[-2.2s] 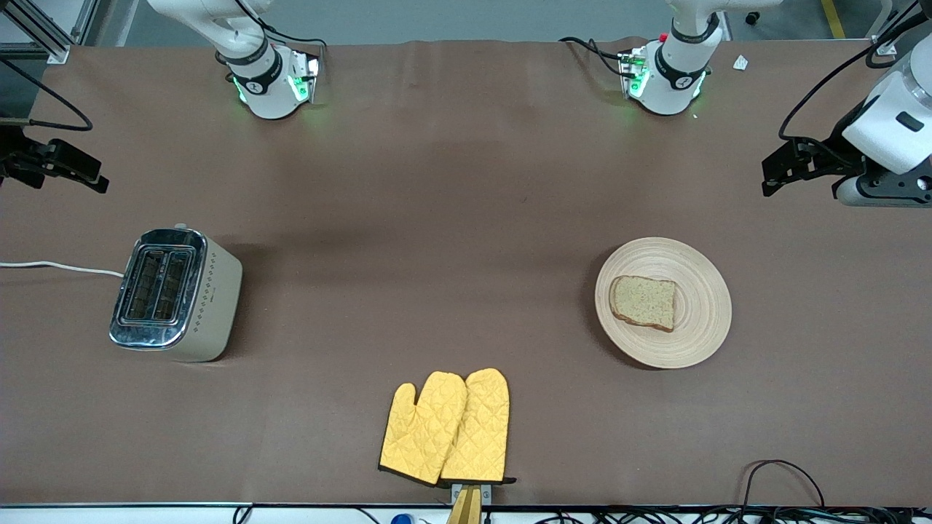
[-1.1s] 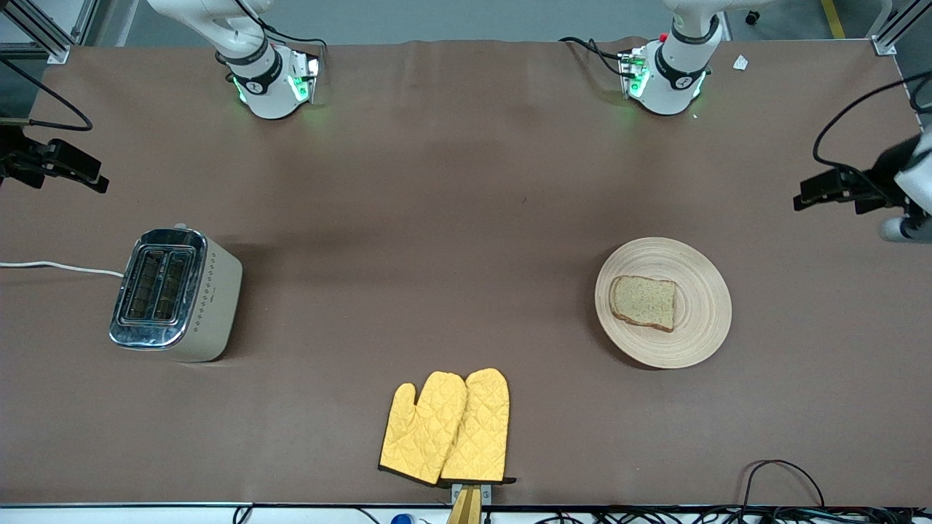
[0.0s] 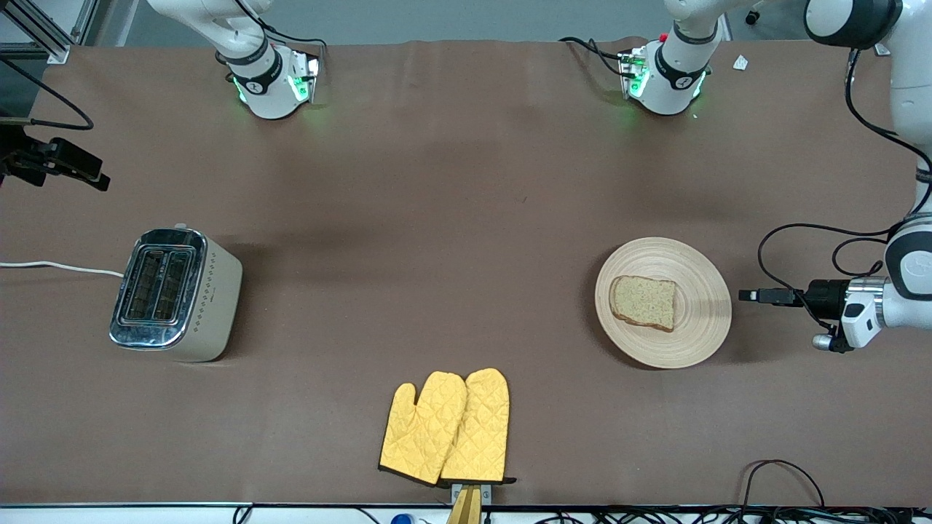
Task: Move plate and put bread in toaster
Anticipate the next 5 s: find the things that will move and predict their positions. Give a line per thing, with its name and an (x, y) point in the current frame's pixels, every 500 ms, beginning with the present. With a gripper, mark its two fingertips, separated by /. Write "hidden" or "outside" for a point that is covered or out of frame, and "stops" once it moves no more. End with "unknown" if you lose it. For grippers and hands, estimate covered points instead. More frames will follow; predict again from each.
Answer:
round wooden plate: (663, 303) (663, 303) (663, 303) (663, 303) (663, 303) (620, 301) (574, 300) (479, 303) (412, 302) (390, 298) (388, 296)
slice of bread: (644, 303) (644, 303) (644, 303) (643, 303) (642, 303) (600, 301) (555, 298) (461, 303) (396, 303) (374, 300) (373, 297)
robot's left gripper: (740, 296)/(758, 297) (724, 301)/(736, 302) (712, 302)/(721, 307) (711, 304)/(714, 307) (713, 306)/(714, 307) (691, 309)/(692, 311) (629, 309)/(629, 310) (530, 312)/(532, 312) (457, 301)/(459, 302) (439, 297)/(441, 298) (434, 294)/(442, 297)
robot's right gripper: (46, 182)/(106, 186) (47, 181)/(106, 185) (47, 181)/(106, 185) (47, 181)/(106, 185) (47, 181)/(106, 185) (47, 181)/(106, 186) (109, 194)/(164, 197) (199, 230)/(251, 236) (235, 254)/(284, 261) (251, 277)/(297, 285) (288, 296)/(329, 306)

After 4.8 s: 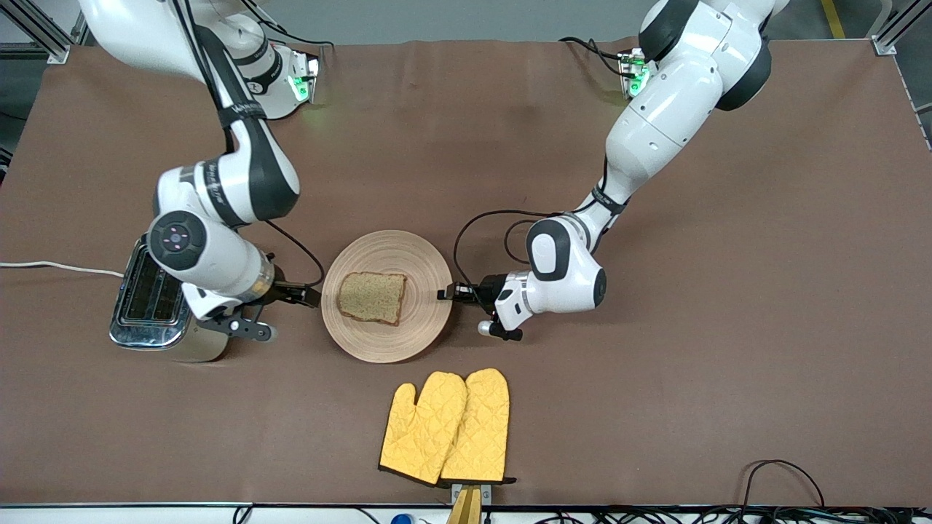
slice of bread: (371, 297) (374, 297) (374, 297) (374, 297) (374, 297) (374, 297) (374, 297) (374, 297) (373, 295) (369, 285) (290, 271)
robot's left gripper: (437, 295)/(439, 296) (432, 294)/(448, 299) (465, 308)/(492, 315) (602, 309)/(638, 321) (688, 282)/(736, 297) (759, 250)/(818, 255) (794, 204)/(858, 203) (793, 204)/(857, 202) (782, 196)/(848, 195) (796, 201)/(861, 199) (806, 219)/(869, 218)
robot's right gripper: (269, 294)/(312, 302) (304, 296)/(344, 305) (314, 299)/(351, 307) (320, 295)/(348, 300) (320, 291)/(342, 295) (324, 294)/(346, 297) (331, 293)/(350, 296) (339, 295)/(353, 297) (345, 294)/(348, 294) (337, 281)/(341, 281) (266, 275)/(271, 276)

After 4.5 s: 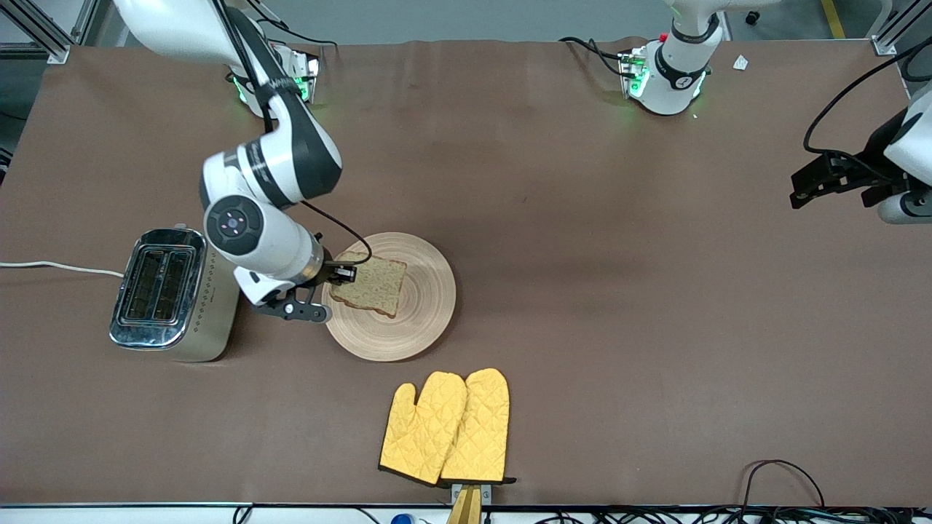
slice of bread: (368, 284) (283, 270) (197, 256) (117, 244) (128, 257) (137, 269) (146, 274) (146, 274) (150, 274) (157, 280) (164, 284)
robot's left gripper: (796, 202)/(861, 200) (807, 220)/(871, 219) stops
robot's right gripper: (335, 279)/(339, 280) (258, 274)/(263, 274) (135, 243)/(141, 244) (93, 247)/(99, 248) (100, 256)/(105, 258) (112, 270)/(116, 271) (122, 272)/(127, 273) (122, 270)/(127, 271) (127, 270)/(132, 272) (135, 278)/(140, 279) (153, 283)/(157, 284)

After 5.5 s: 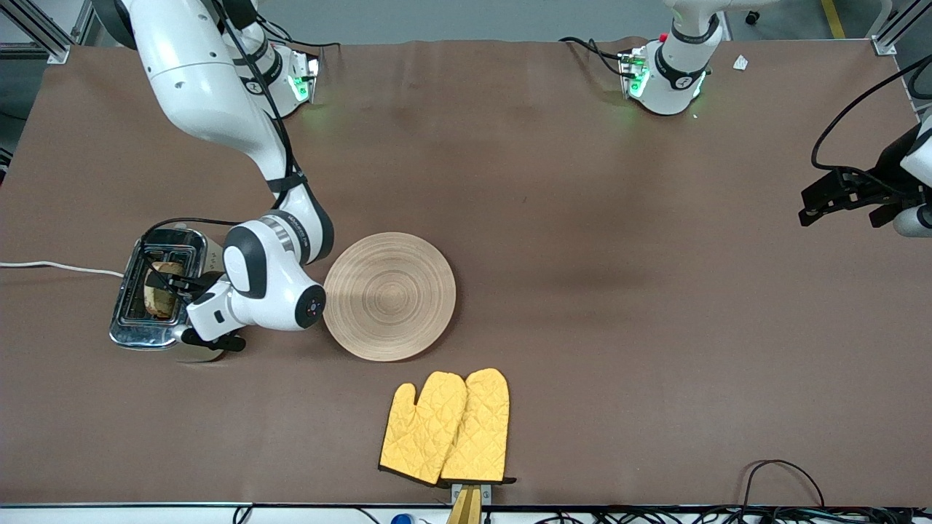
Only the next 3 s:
robot's right gripper: (147, 280)/(184, 289) (155, 268)/(204, 283) (158, 251)/(212, 273) (74, 229)/(136, 241) (36, 222)/(99, 224) (34, 189)/(92, 191) (41, 187)/(99, 188)

